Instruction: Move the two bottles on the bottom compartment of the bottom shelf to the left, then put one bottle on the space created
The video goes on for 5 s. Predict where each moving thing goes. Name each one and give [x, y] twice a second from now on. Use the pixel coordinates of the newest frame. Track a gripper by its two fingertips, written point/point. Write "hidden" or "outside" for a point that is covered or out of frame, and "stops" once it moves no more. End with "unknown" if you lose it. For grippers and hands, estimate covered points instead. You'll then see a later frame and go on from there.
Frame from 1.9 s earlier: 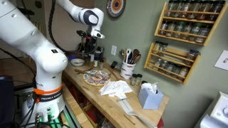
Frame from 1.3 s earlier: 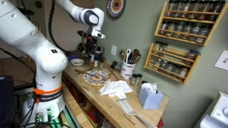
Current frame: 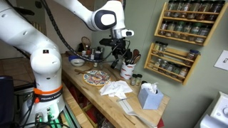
gripper: [127, 65]/[118, 62] [137, 62]/[128, 59] [151, 63]/[142, 60] [159, 60]/[156, 59] [163, 59]/[163, 59] [163, 62]/[163, 62] [163, 62]/[163, 62] [163, 63]/[163, 63] [164, 66]/[164, 66] [166, 66]/[166, 66] [166, 66]/[166, 66]

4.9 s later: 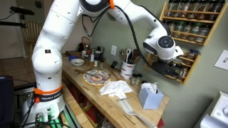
gripper: [166, 66]/[166, 66] [165, 66]/[165, 66] [163, 65]/[162, 65] [165, 66]/[165, 66] [166, 66]/[166, 66] [163, 65]/[163, 65] [160, 65]/[160, 65] [160, 65]/[160, 65] [163, 66]/[163, 66] stops

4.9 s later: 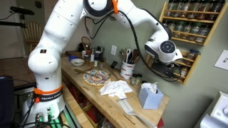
gripper: [165, 66]/[165, 66] [162, 67]/[162, 66] [161, 65]/[161, 65] [151, 63]/[149, 62] [141, 57]/[133, 54] [129, 49]/[119, 47] [121, 43]/[112, 42] [119, 42]/[110, 41] [116, 40]/[107, 40] [109, 42]/[101, 42] [108, 50]/[100, 49]

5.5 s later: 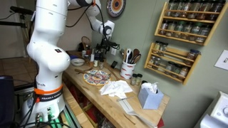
glass bottle of beige spice: [101, 64] [101, 64] [101, 64] [101, 64] [101, 64] [101, 64] [101, 64] [101, 62] [100, 59] [99, 58] [101, 60]
gripper: [105, 54]/[98, 53] [105, 56]/[97, 55] [105, 58]/[98, 58] [105, 60]/[99, 61] [105, 61]/[98, 62] [104, 62]/[100, 63] [104, 62]/[100, 63] [104, 61]/[100, 62] [104, 56]/[99, 57] [102, 55]/[97, 55] [105, 58]/[99, 57]

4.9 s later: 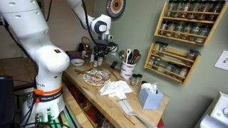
glass bottle of beige spice: [100, 60] [103, 61] [108, 63] [121, 69] [136, 67] [149, 61] [153, 60] [155, 60] [156, 61] [158, 63] [160, 64]
gripper: [104, 58]/[98, 57] [106, 58]/[100, 57] [111, 61]/[106, 60] [128, 66]/[122, 64] [147, 61]/[140, 60] [154, 55]/[146, 55] [155, 53]/[147, 53] [159, 52]/[152, 52] [163, 54]/[155, 54] [164, 56]/[156, 56] [164, 58]/[157, 57]

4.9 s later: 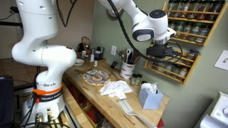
gripper: [164, 58]/[157, 57] [165, 60]/[158, 59] [167, 60]/[160, 60] [167, 61]/[160, 61] [167, 63]/[160, 63] [166, 64]/[159, 63] [166, 65]/[159, 64] [167, 64]/[158, 63] [167, 64]/[155, 62] [163, 66]/[152, 62] [162, 56]/[149, 53]

